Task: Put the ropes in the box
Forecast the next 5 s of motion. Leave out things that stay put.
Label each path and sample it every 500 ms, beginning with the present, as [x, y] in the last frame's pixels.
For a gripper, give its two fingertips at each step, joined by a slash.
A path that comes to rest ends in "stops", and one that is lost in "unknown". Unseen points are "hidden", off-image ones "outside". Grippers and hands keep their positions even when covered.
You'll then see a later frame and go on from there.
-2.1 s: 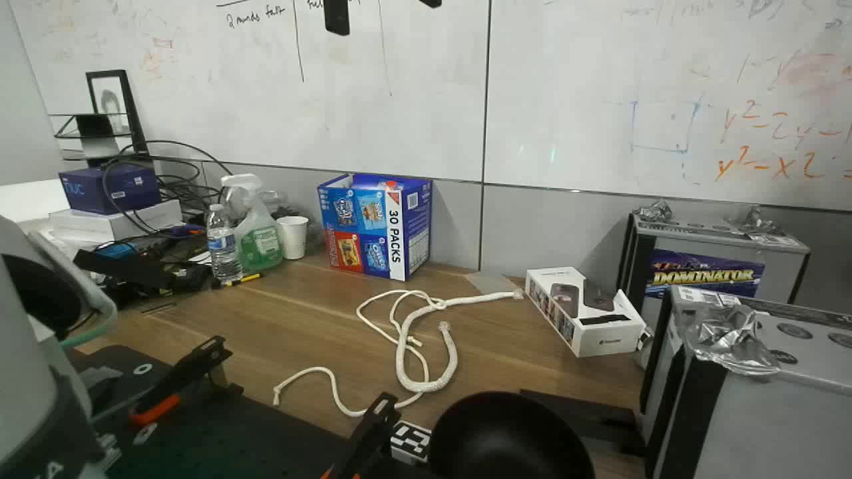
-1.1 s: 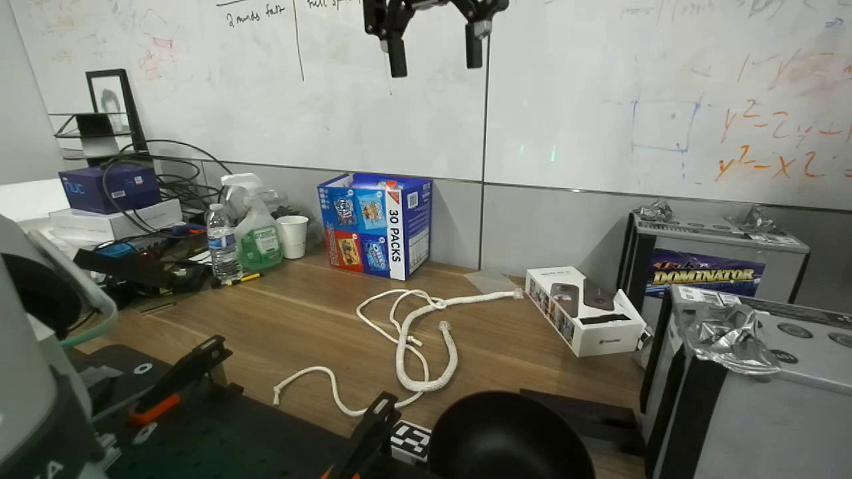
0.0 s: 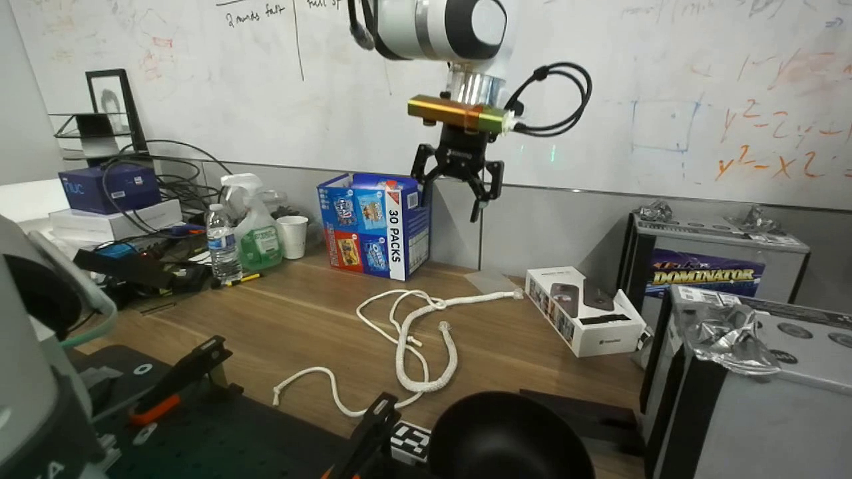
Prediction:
thick white rope: [437, 335] [437, 335] [437, 335] [437, 335] [437, 335] [437, 335] [437, 335] [438, 336] [442, 336] [442, 322] [429, 263]
gripper: [472, 219]/[426, 207] [462, 277]/[416, 263] [450, 306]/[405, 297] [439, 321]/[396, 314] [441, 323]/[399, 318] [437, 322]/[395, 318] [436, 326]/[394, 322] [434, 328]/[399, 324] [425, 327]/[414, 325] [429, 306]/[425, 305] [427, 213]/[422, 212]

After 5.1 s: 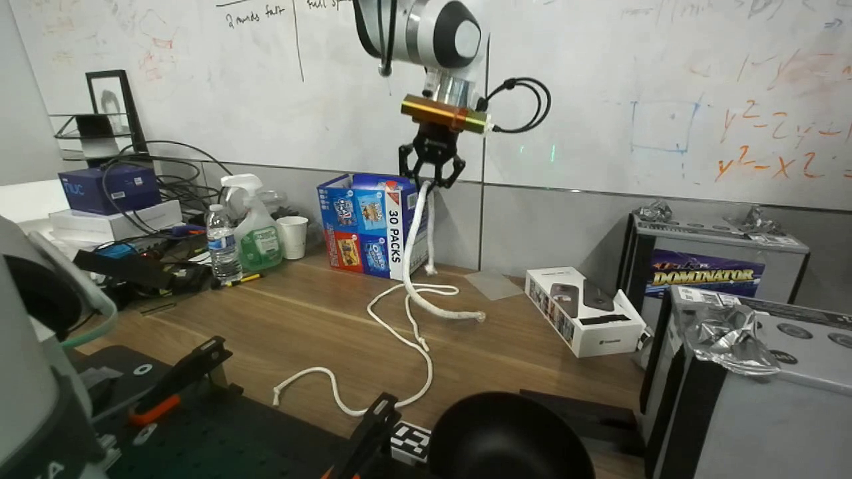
thick white rope: [427, 255] [404, 158] [371, 92] [373, 106] [382, 126] [381, 132] [375, 136] [373, 144] [370, 150] hidden hidden
gripper: [425, 199]/[420, 198] [402, 94]/[398, 93] [370, 24]/[366, 23] [375, 49]/[371, 48] [387, 79]/[384, 78] [381, 87]/[377, 86] [374, 93]/[370, 92] [373, 102]/[369, 100] [380, 110]/[366, 105] [400, 115]/[367, 106] [424, 141]/[390, 134]

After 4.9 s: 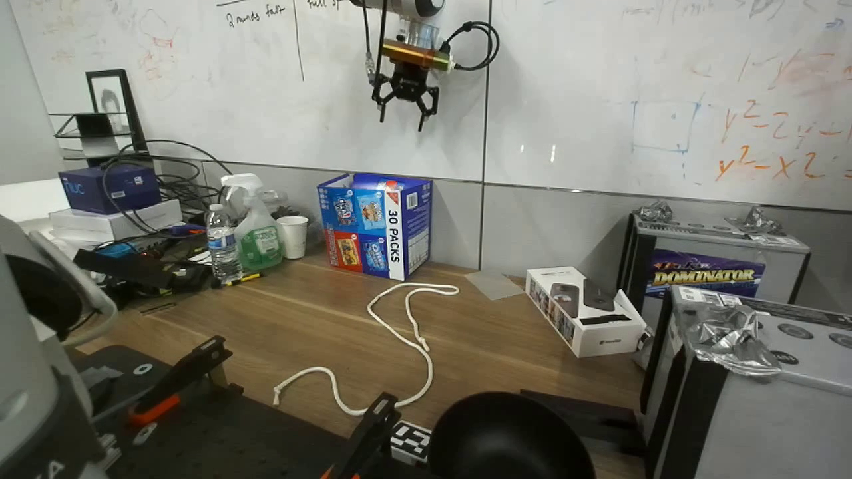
blue snack box: [377, 226] [377, 226] [377, 226] [376, 226] [372, 229] [350, 239] [333, 245] [305, 230] [261, 236] [240, 258] [240, 260]
gripper: [419, 131]/[384, 124] [428, 170]/[396, 165] [435, 196]/[402, 193] [432, 215]/[400, 212] [419, 222]/[403, 220] [400, 232]/[399, 232] [390, 239]/[389, 238] [372, 226]/[371, 225] [327, 237]/[326, 237] [313, 258]/[312, 257] [322, 259]/[311, 257]

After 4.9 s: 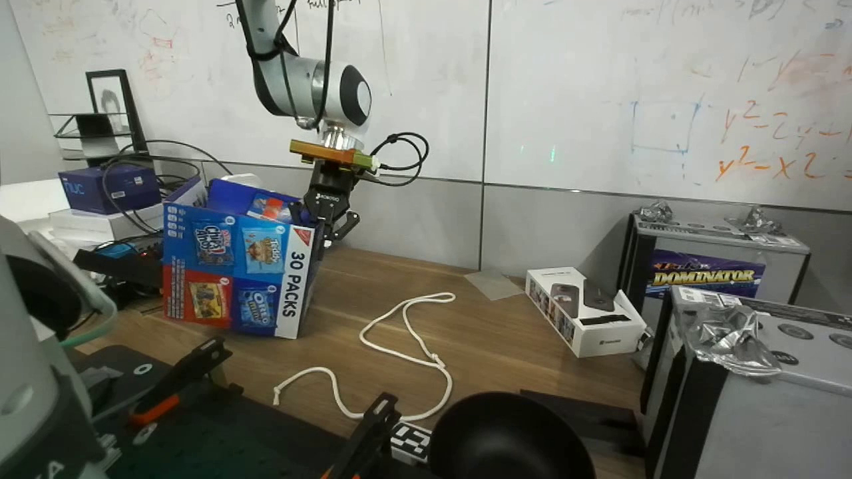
blue snack box: [241, 258] [232, 270] stops
gripper: [320, 259]/[313, 258] [334, 252]/[299, 247] [348, 206]/[302, 202] [403, 157]/[358, 155] [449, 209]/[405, 209] [443, 253]/[400, 251] [434, 275]/[393, 273] [422, 293]/[382, 290] [424, 304]/[386, 302] stops

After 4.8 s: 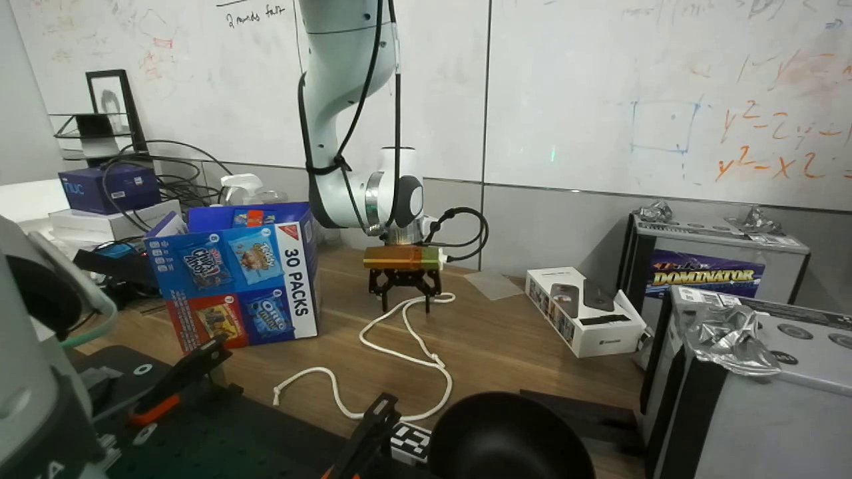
thin white rope: [386, 358] [389, 357] [391, 355] [395, 347] [389, 314] [364, 248] [322, 189] [282, 151] [269, 155] [248, 179] [249, 199]
gripper: [426, 308]/[387, 308] [421, 307]/[394, 308] [415, 307]/[410, 308] [420, 290]/[415, 290] [405, 215]/[400, 215] [380, 122]/[375, 122] [323, 19]/[317, 19] outside outside [184, 46]/[177, 46] [168, 94]/[161, 92]

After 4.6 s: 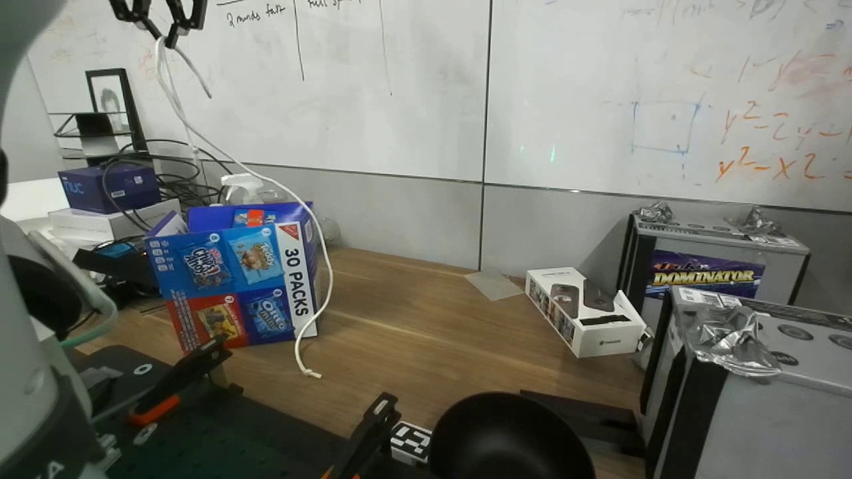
thin white rope: [244, 184] [250, 203] [256, 223] [261, 239] [263, 241] [276, 260] [286, 274] stops
gripper: [176, 56]/[169, 55] [172, 103]/[164, 101] [195, 136]/[187, 134] [198, 151]/[191, 149] [206, 155]/[199, 153] [218, 159]/[191, 150] [256, 154]/[203, 135] [318, 163]/[267, 152] [360, 194]/[314, 187] [362, 222]/[317, 218] [358, 237]/[319, 237]

